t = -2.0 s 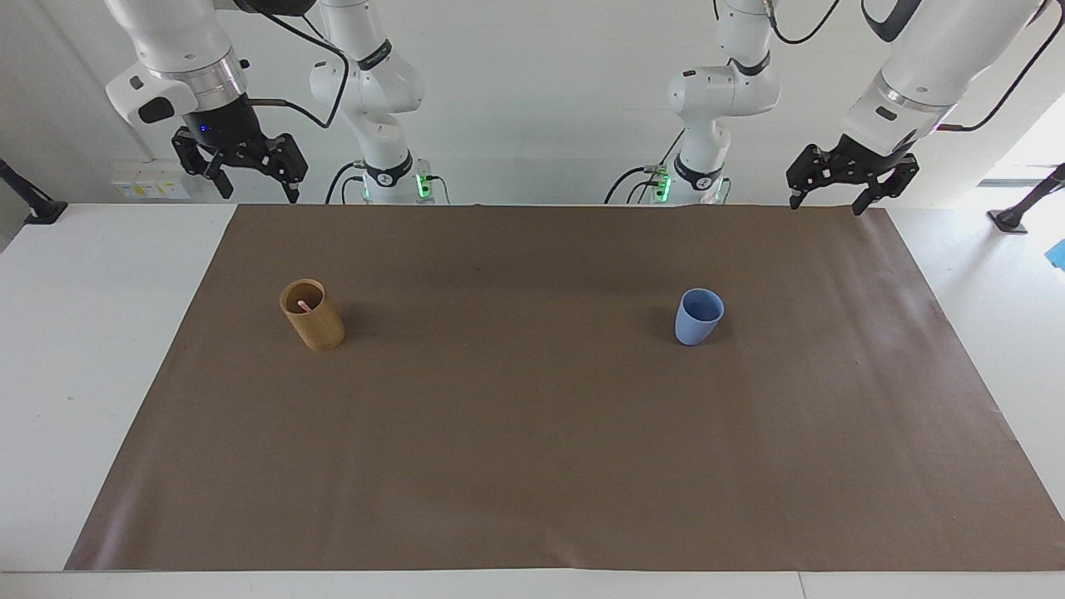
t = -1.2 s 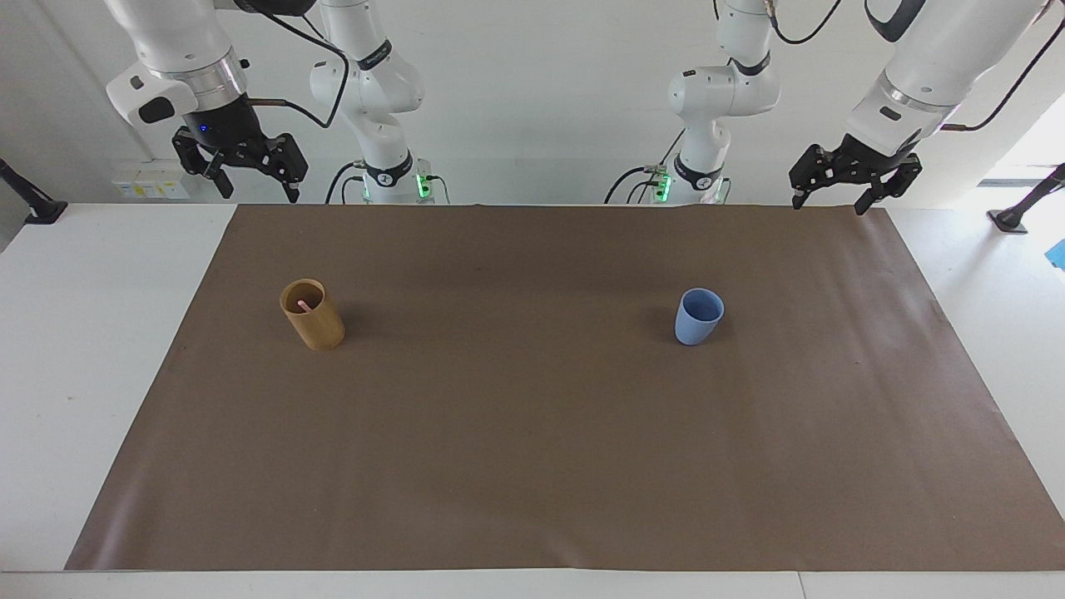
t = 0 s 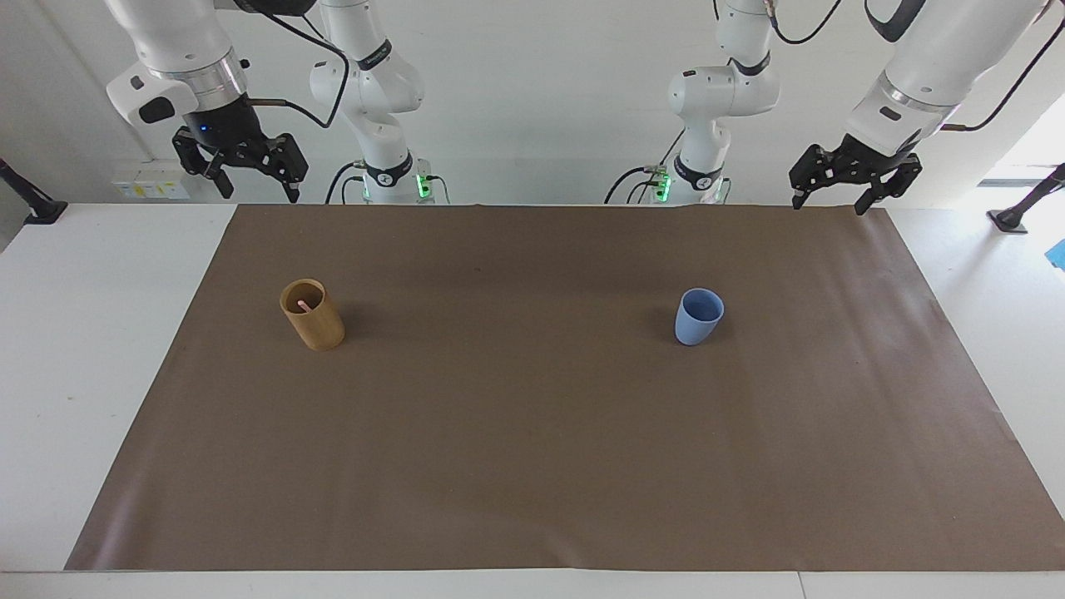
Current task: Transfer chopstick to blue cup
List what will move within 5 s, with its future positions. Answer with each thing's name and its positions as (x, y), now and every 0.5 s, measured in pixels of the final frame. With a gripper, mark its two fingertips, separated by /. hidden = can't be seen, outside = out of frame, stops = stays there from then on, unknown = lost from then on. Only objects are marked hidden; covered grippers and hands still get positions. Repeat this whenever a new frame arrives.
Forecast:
blue cup: (699, 316) (699, 316) (699, 316) (699, 316) (699, 316) (698, 317) (683, 317) (628, 313) (572, 317) (561, 318) (554, 320)
pink chopstick: (314, 316) (314, 316) (314, 316) (314, 316) (314, 316) (314, 316) (314, 316) (314, 316) hidden hidden (295, 284)
robot's left gripper: (800, 205)/(858, 210) (800, 205)/(858, 210) (769, 242)/(825, 248) (717, 287)/(765, 289) (699, 307)/(743, 309) (705, 314)/(727, 315) (714, 320)/(717, 320) (640, 310)/(642, 311) (585, 315)/(587, 315) (573, 319)/(576, 319) (571, 323)/(574, 323)
robot's right gripper: (231, 194)/(292, 198) (231, 194)/(292, 198) (231, 194)/(292, 198) (235, 193)/(296, 197) (222, 203)/(284, 208) (238, 271)/(297, 275) (269, 306)/(323, 307) (285, 311)/(317, 310) (296, 314)/(302, 314) (280, 304)/(286, 304) (254, 265)/(260, 266)

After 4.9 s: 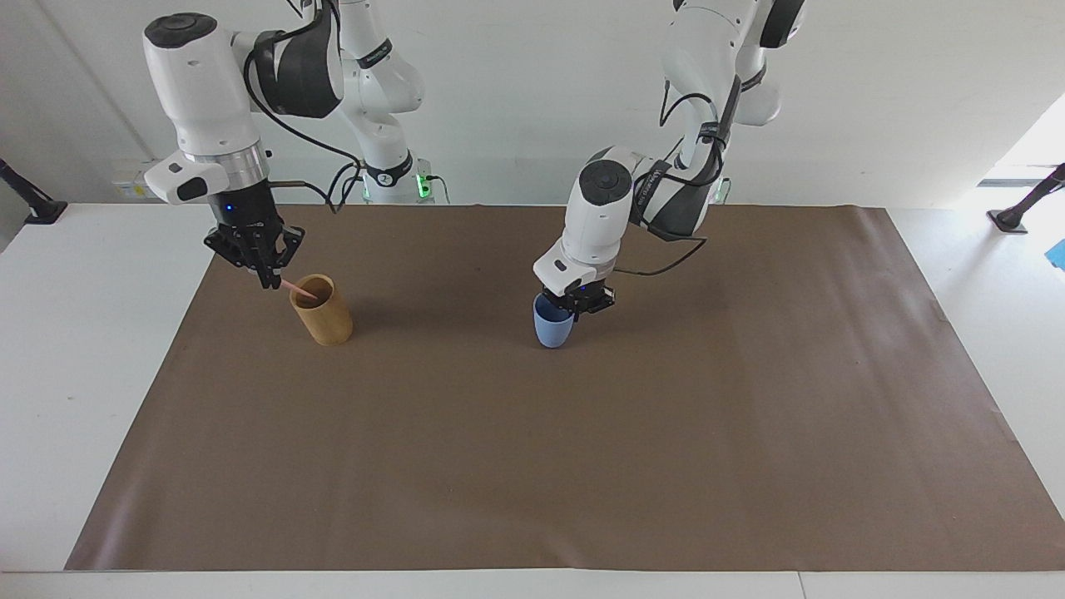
pink chopstick: (299, 289) (277, 264) (335, 260) (371, 264) (436, 270) (500, 280) (522, 287) (531, 297) (534, 300) (539, 311) (539, 317)
robot's left gripper: (571, 322)/(573, 322) (569, 326)/(594, 329) (646, 326)/(697, 326) (743, 304)/(797, 307) (783, 270)/(839, 274) (800, 223)/(860, 228) (797, 220)/(856, 225) (800, 214)/(858, 219) (798, 201)/(857, 206) stops
robot's right gripper: (258, 268)/(264, 268) (250, 259)/(256, 260) (296, 250)/(301, 252) (391, 243)/(394, 246) (436, 258)/(439, 260) (466, 261)/(470, 263) (486, 274)/(490, 277) (500, 282)/(503, 284) (509, 287)/(513, 289) (506, 287)/(515, 291) (457, 270)/(480, 279)

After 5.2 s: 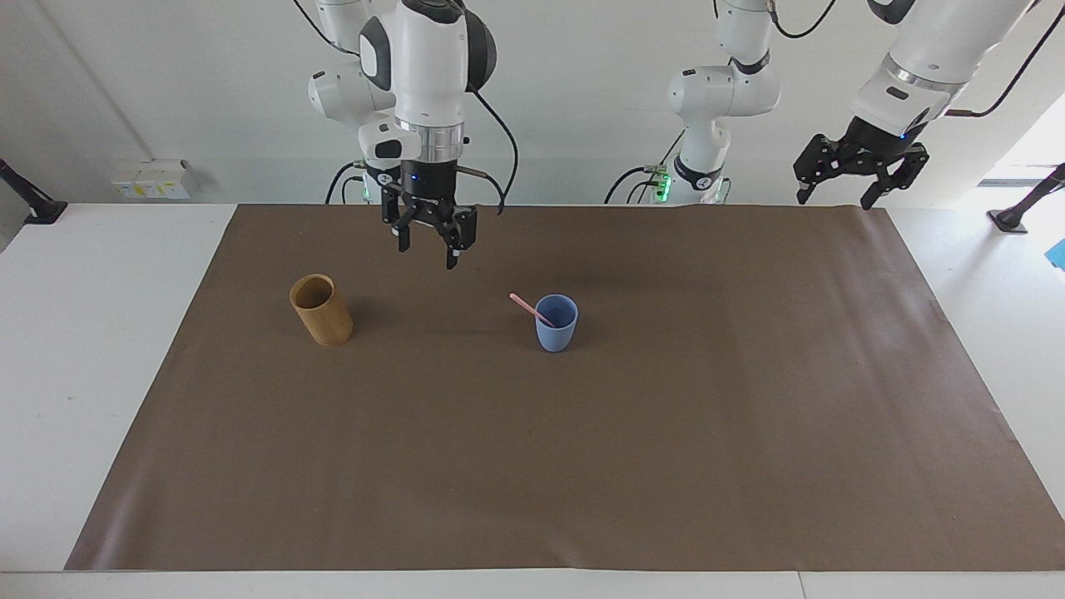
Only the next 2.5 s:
robot's right gripper: (401, 249)/(446, 264) (264, 215)/(326, 223) (232, 211)/(296, 216) (223, 224)/(288, 229) (225, 223)/(287, 225) (238, 223)/(300, 224)

